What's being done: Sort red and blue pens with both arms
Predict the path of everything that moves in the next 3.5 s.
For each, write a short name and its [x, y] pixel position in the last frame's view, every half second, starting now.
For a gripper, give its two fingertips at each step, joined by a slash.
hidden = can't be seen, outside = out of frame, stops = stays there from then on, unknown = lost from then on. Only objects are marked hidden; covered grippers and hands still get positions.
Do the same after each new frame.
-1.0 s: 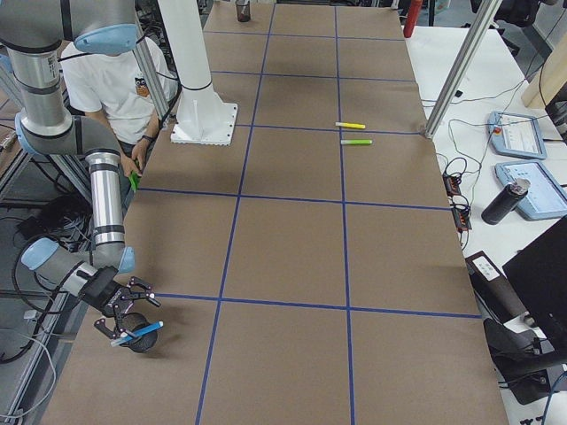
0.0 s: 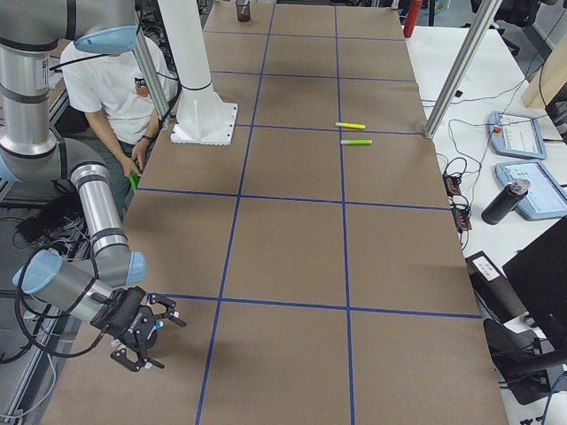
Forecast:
robot's left gripper: outside outside outside outside outside/[337, 3] outside/[332, 4] stops
robot's right gripper: [195, 331]/[176, 370] [266, 319]/[259, 361] [343, 263]/[349, 297] [352, 228]/[358, 257] [341, 220]/[347, 248] [337, 221]/[344, 248] stops

